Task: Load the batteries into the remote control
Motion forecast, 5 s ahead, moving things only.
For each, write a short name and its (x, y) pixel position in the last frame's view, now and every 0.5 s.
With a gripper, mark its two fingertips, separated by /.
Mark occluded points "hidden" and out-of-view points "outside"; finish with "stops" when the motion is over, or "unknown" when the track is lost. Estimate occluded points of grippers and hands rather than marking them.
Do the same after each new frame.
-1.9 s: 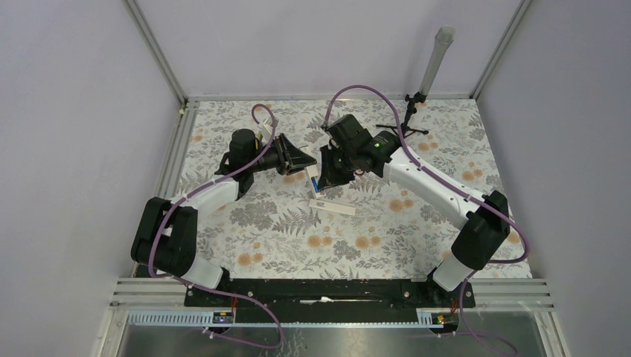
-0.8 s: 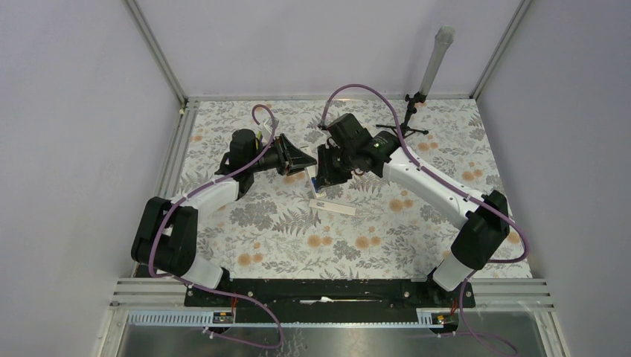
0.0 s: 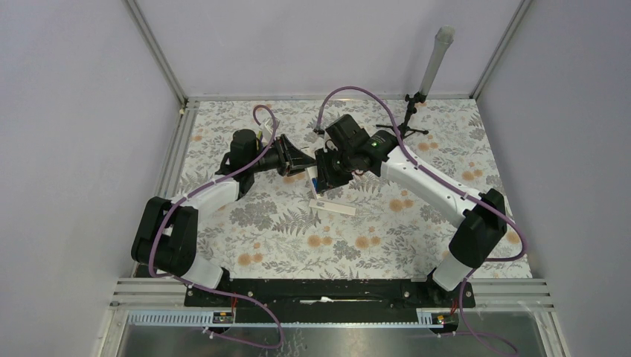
white remote control: (313, 173) (313, 173) (315, 163) (312, 148) (309, 138) stops
robot's left gripper: (315, 164)/(317, 161) (316, 165)/(317, 161) (317, 158)/(318, 154) (316, 140)/(314, 135) (313, 132)/(310, 126) (310, 127)/(307, 121) (309, 128)/(307, 123) (309, 129)/(307, 124) (309, 131)/(307, 126) (308, 131)/(306, 125) (308, 126)/(307, 121)
robot's right gripper: (318, 190)/(322, 189) (312, 185)/(324, 182) (308, 171)/(330, 168) (313, 156)/(334, 158) (314, 151)/(332, 155) (319, 144)/(328, 148) (318, 144)/(327, 149) (319, 145)/(326, 149) stops

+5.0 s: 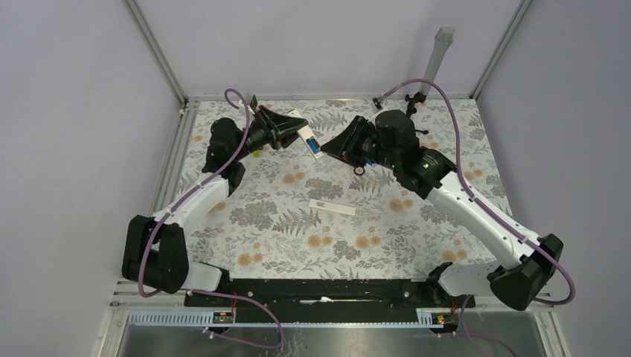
white remote control: (307, 134) (307, 139) (308, 145) (308, 145) (306, 146) (303, 150) (300, 154) (303, 171) (307, 208) (312, 229) (314, 231)
robot's left gripper: (308, 126)/(307, 121) (307, 129)/(309, 126) (309, 135)/(311, 132) (309, 134)/(311, 131) (309, 135)/(310, 132) (305, 142)/(307, 138) (301, 145)/(305, 141) (271, 149)/(285, 132) (223, 171)/(242, 151) (222, 174)/(242, 155) (211, 171)/(231, 151)
robot's right gripper: (322, 147)/(327, 150) (320, 152)/(335, 157) (318, 148)/(332, 152) (316, 157)/(321, 158) (311, 157)/(328, 159) (294, 161)/(313, 155) (300, 168)/(307, 165) (304, 174)/(311, 170) (318, 219)/(322, 211) (325, 238)/(326, 230) (327, 244)/(331, 224)

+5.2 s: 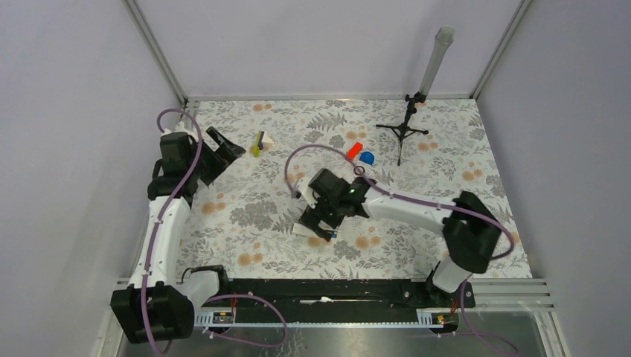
white battery cover: hidden (332, 207) (332, 207) (331, 207) (329, 208) (331, 211) (331, 217) (325, 226) (321, 232) stops
robot's left gripper: (225, 168)/(244, 150) (289, 193)/(304, 182) (301, 197)/(312, 189) (306, 203)/(315, 196) (307, 202)/(315, 196) (310, 202)/(318, 196) (310, 210)/(319, 204) (303, 220)/(312, 214) (297, 229)/(306, 223) (294, 227)/(303, 222) (290, 224)/(302, 219)
robot's right gripper: (320, 234)/(333, 210) (349, 206)/(370, 208) (350, 210)/(364, 213) (344, 206)/(354, 209) (343, 207)/(352, 209) (346, 212)/(355, 215) (348, 217)/(357, 220) (342, 227)/(352, 229) (338, 232)/(347, 234) (336, 228)/(348, 231) (336, 235)/(356, 240)

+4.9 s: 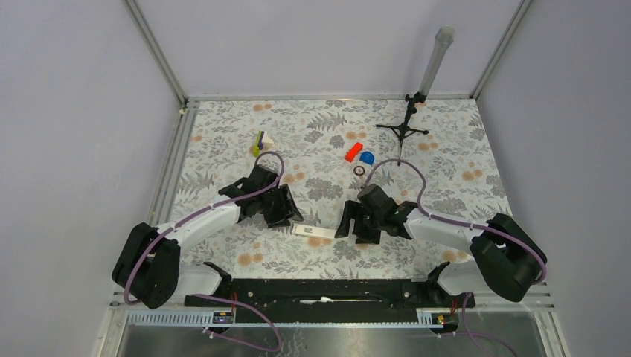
robot's right gripper: (336, 235)/(356, 240) (335, 232)/(349, 237) (333, 233)/(344, 237) (339, 235)/(343, 237) (342, 232)/(344, 232) (338, 234)/(340, 235) (335, 234)/(336, 234) (338, 233)/(339, 234) (337, 232)/(339, 233) (338, 231)/(340, 232) (344, 238)/(354, 240)

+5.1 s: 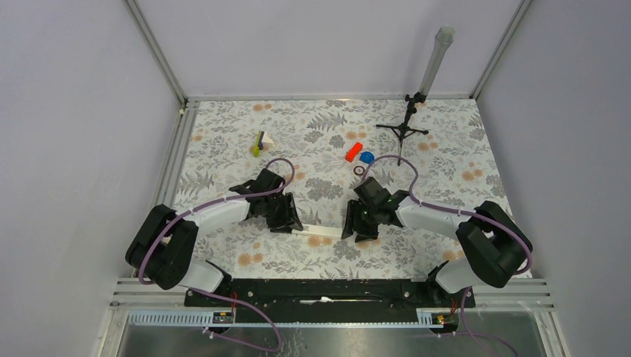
white remote control: (317, 231) (317, 231) (317, 231) (316, 230) (315, 230) (315, 230) (315, 229) (315, 229) hidden hidden (323, 207)
white battery cover: (317, 230) (317, 230) (317, 230) (316, 229) (315, 229) (315, 229) (315, 228) (315, 228) hidden hidden (323, 207)
robot's left gripper: (291, 231)/(301, 228) (291, 231)/(301, 228) (291, 231)/(301, 228) (293, 230)/(300, 228) (293, 230)/(300, 228) (294, 230)/(300, 228) (292, 227)/(298, 225) (268, 186)/(295, 180) (220, 168)/(248, 155) (223, 162)/(251, 151) (226, 160)/(254, 149)
robot's right gripper: (342, 237)/(355, 239) (343, 235)/(352, 236) (336, 228)/(349, 230) (339, 232)/(342, 233) (337, 233)/(339, 234) (337, 234)/(339, 234) (330, 230)/(341, 232) (313, 222)/(335, 209) (317, 234)/(325, 220) (321, 215)/(328, 209) (323, 195)/(348, 184)

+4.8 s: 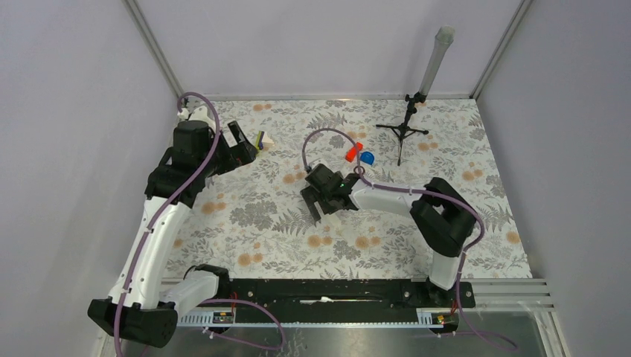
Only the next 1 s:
robot's left gripper: (228, 160)/(256, 150) (212, 159)/(241, 148) (188, 162)/(221, 154)
robot's right gripper: (318, 213)/(339, 201) (380, 164)/(412, 163) (478, 153)/(517, 166)

